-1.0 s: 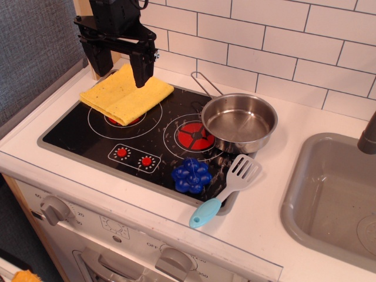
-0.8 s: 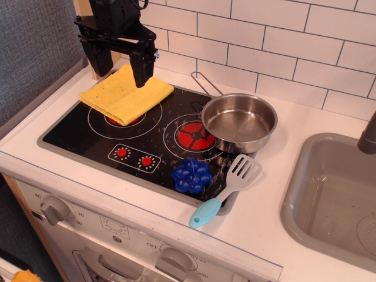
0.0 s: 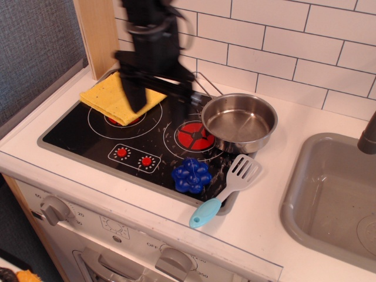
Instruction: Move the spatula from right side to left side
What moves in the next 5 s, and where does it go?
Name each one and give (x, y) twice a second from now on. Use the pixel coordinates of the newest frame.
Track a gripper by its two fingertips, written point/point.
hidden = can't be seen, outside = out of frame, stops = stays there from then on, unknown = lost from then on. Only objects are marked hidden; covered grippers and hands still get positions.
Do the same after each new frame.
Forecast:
white slotted spatula with light blue handle: (227, 190) (227, 190) (227, 190) (227, 190) (227, 190) (222, 196) (247, 155) (219, 82) (147, 47) (129, 53) (129, 82)
black two-finger gripper: (137, 111)/(178, 125) (174, 146)/(220, 167) (173, 186)/(220, 214) (176, 197)/(217, 222) (178, 208)/(213, 231) (190, 222)/(213, 236) (218, 183)/(237, 191) (185, 117)/(204, 122) (117, 78)/(134, 83) (102, 76)/(119, 80) (99, 86)/(119, 90)

